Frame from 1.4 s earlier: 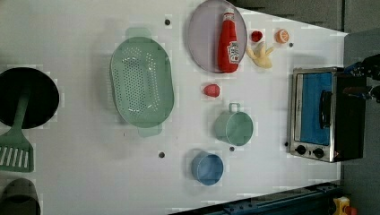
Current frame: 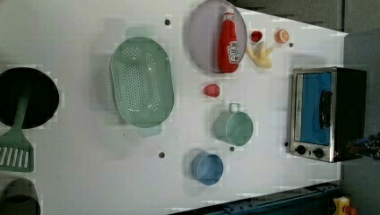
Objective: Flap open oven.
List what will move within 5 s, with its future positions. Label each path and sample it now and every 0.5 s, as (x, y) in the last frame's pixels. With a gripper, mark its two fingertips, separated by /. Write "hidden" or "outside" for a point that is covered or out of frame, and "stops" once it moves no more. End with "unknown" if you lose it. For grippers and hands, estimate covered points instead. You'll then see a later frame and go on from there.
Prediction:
blue oven door with black handle: (315, 109) (315, 109) (315, 109) (315, 109) (315, 109) (314, 109) (311, 108) (309, 108) (302, 108) (289, 107) (283, 107)
robot gripper: (349, 144)/(348, 150) (352, 130)/(350, 134) (353, 119)/(351, 121) (347, 114)/(344, 115) (335, 111)/(331, 111) (327, 111)/(322, 111) (322, 111)/(317, 111) (317, 110)/(311, 110) (305, 110)/(299, 110) (283, 110)/(277, 110) (275, 108)/(270, 107)

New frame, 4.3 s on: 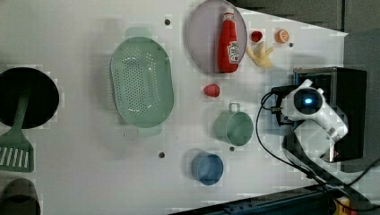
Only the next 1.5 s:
blue oven door with black handle: (292, 107) (283, 107) stops
robot gripper: (289, 110)/(283, 110) (273, 109)/(267, 109) (279, 106)/(274, 104) (286, 104)/(281, 100)

